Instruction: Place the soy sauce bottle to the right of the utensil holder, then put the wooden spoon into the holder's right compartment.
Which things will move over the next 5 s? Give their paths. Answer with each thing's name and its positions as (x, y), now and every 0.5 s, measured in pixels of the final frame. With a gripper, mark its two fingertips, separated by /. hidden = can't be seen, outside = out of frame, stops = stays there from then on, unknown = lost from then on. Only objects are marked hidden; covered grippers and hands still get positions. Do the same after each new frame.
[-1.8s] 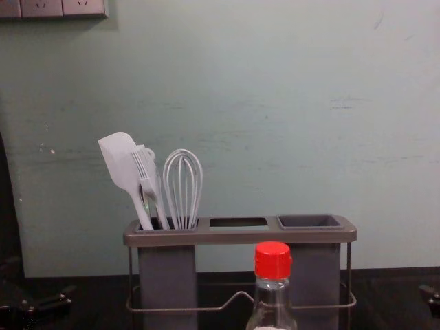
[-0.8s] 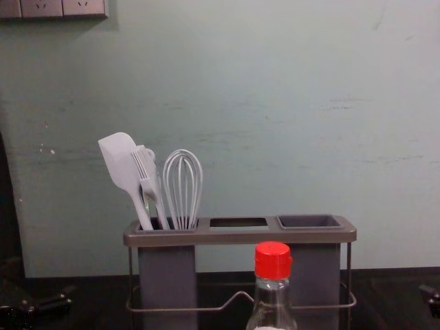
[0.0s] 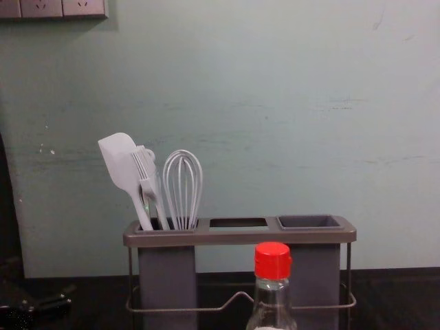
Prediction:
robot's right gripper: outside outside outside outside outside outside outside outside outside outside (370, 312)/(407, 277)

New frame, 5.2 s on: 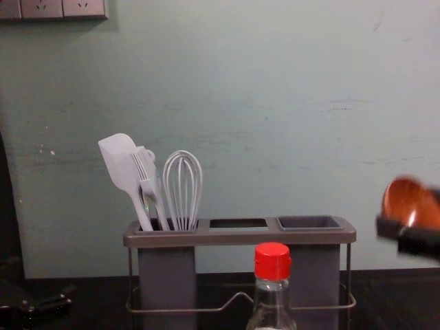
wooden spoon: (422, 216) (429, 181) (429, 180) (411, 193) (340, 155) (322, 146) (303, 136) (289, 135) (295, 168) (295, 196) (291, 217)
robot's right gripper: (380, 234)/(422, 204) (392, 191)/(438, 165) (391, 192)/(437, 166) (360, 176)/(403, 153) (284, 113)/(322, 98) (256, 54)/(295, 41) (242, 55)/(282, 44) (250, 85)/(290, 78) (261, 121)/(301, 116) (265, 132)/(305, 128) (263, 126)/(311, 122)

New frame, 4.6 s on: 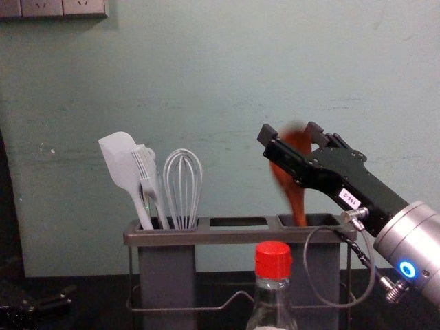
wooden spoon: (295, 201) (290, 221) stops
robot's right gripper: (264, 132)/(306, 128) (264, 125)/(311, 122) (279, 106)/(329, 99) (311, 134)/(359, 127) (317, 192)/(362, 183) (288, 259)/(332, 237) (260, 268)/(303, 241) (231, 263)/(275, 237) (226, 269)/(270, 240) (228, 269)/(272, 240) (231, 260)/(266, 239)

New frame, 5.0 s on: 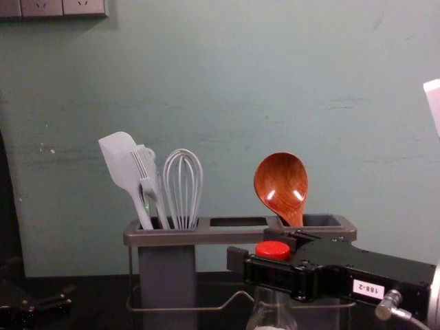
red-capped soy sauce bottle: (272, 297) (277, 295) (283, 285) (311, 277) (384, 270) (423, 268) (411, 267) (396, 270) (387, 273) (384, 277) (381, 278)
robot's right gripper: (231, 260)/(266, 239) (243, 254)/(260, 244) (245, 234)/(262, 225) (271, 212)/(288, 204) (360, 194)/(376, 188) (409, 183)/(425, 180) (389, 191)/(406, 189) (374, 196)/(391, 194) (365, 203)/(381, 202) (362, 208)/(382, 206) (355, 175)/(396, 173)

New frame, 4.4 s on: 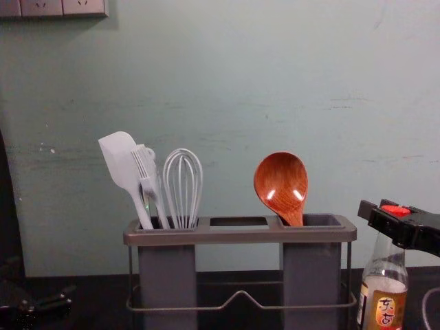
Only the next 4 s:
robot's right gripper: (363, 209)/(380, 207) (356, 181)/(393, 179) (356, 168)/(400, 166) (373, 136)/(419, 136) outside outside outside outside outside

